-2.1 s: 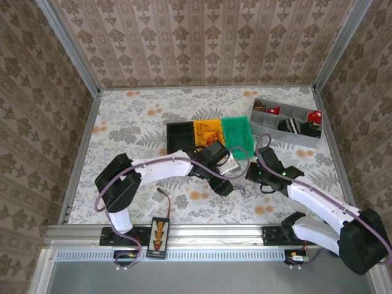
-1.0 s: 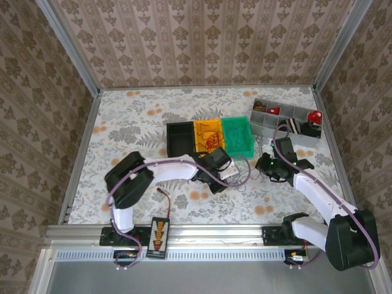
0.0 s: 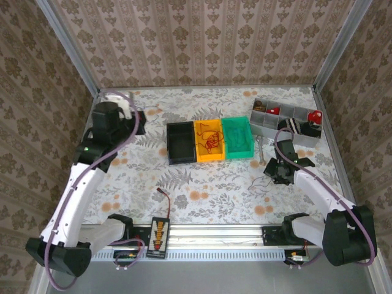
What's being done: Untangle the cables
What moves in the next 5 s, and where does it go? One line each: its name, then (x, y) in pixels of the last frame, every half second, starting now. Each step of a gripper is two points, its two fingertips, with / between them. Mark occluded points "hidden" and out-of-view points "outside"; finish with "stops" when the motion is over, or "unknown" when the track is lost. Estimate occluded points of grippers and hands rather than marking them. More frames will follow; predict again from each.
thin purple cable: (136, 113) (140, 110) (147, 110) (162, 119) (177, 128) hidden hidden hidden (182, 139) stops
thin purple cable: (260, 184) (260, 184) (260, 184) (260, 184) (260, 184) (260, 185) (260, 186) (258, 176) (231, 160) (200, 151) (189, 146)
robot's left gripper: (143, 114)/(143, 114) (135, 109)/(135, 109) (148, 110)/(148, 109) (156, 112)/(156, 112) (170, 124)/(170, 124) (183, 132)/(183, 132) (190, 134)/(194, 133) (170, 118)/(187, 114) (151, 129)/(166, 120) (117, 153)/(132, 140) (116, 157)/(131, 144)
robot's right gripper: (272, 172)/(273, 173) (272, 176)/(273, 176) (271, 175)/(272, 175) (271, 174)/(272, 175) (271, 174)/(272, 175) (271, 174)/(272, 174) (272, 174)/(272, 175) (270, 169)/(271, 170) (242, 139)/(243, 139) (197, 130)/(198, 130) (181, 132)/(186, 130)

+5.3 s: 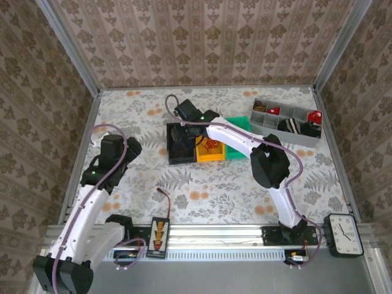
robot's left gripper: (118, 156)/(133, 144) (122, 155)/(138, 144) (126, 157)/(143, 147) (125, 155)/(143, 144) (126, 156)/(143, 146) (126, 156)/(143, 146) (126, 154)/(144, 144) (126, 153)/(144, 143) (99, 156)/(121, 145) (97, 160)/(118, 152) (111, 141)/(132, 138)
robot's right gripper: (177, 135)/(187, 132) (204, 126)/(216, 124) (226, 131)/(235, 132) (199, 125)/(204, 124) (207, 136)/(208, 136) (206, 140)/(207, 140) (203, 130)/(210, 130) (210, 127)/(220, 127) (255, 135)/(275, 138) (273, 139)/(295, 143) (265, 137)/(286, 138)

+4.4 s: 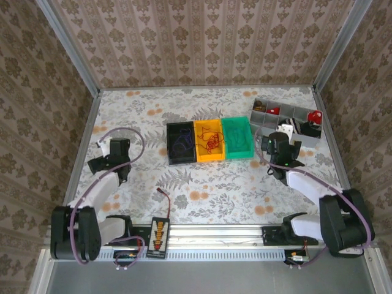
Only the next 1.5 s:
robot's left gripper: (94, 162)/(115, 153) (109, 143)/(131, 140) (113, 141)/(134, 139) (112, 139)/(134, 137)
robot's right gripper: (271, 137)/(293, 141) (267, 138)/(288, 140) (261, 137)/(281, 137) (261, 137)/(281, 137)

